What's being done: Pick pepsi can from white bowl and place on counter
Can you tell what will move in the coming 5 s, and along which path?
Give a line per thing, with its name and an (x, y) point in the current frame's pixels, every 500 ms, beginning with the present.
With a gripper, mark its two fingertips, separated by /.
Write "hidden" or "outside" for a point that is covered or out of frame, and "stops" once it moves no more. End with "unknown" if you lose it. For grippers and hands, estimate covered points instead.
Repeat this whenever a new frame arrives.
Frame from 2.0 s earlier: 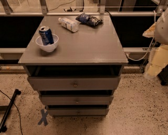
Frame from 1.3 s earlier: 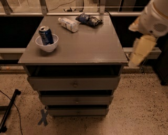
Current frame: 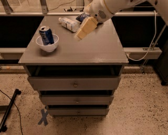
robot gripper: (77, 39)/(85, 10) (73, 38)/(82, 10) (70, 38)/(80, 10) (51, 37)/(62, 12) (38, 35)/(52, 12) (40, 36)/(55, 13) (40, 37)/(55, 14) (40, 39)/(55, 17) (38, 40)/(53, 19) (36, 40)/(52, 20) (36, 39)/(49, 23)

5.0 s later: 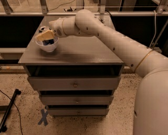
blue pepsi can: (47, 37) (46, 37) (43, 32) (40, 25) (46, 21) (57, 19) (60, 19) (67, 29) (73, 39) (74, 40) (74, 40)
robot gripper: (36, 39)/(49, 23) (36, 35)/(45, 25) (34, 28)/(41, 20) (30, 20)/(38, 11) (36, 15)/(44, 7) (47, 13)/(56, 5) (50, 12)/(59, 5) (59, 22)/(67, 15) (65, 33)/(74, 27) (66, 35)/(75, 28) (67, 36)/(79, 26)

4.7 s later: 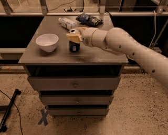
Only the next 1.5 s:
robot gripper: (67, 35)/(75, 28) (67, 36)/(82, 25) (68, 36)/(88, 23) (69, 37)/(92, 21)

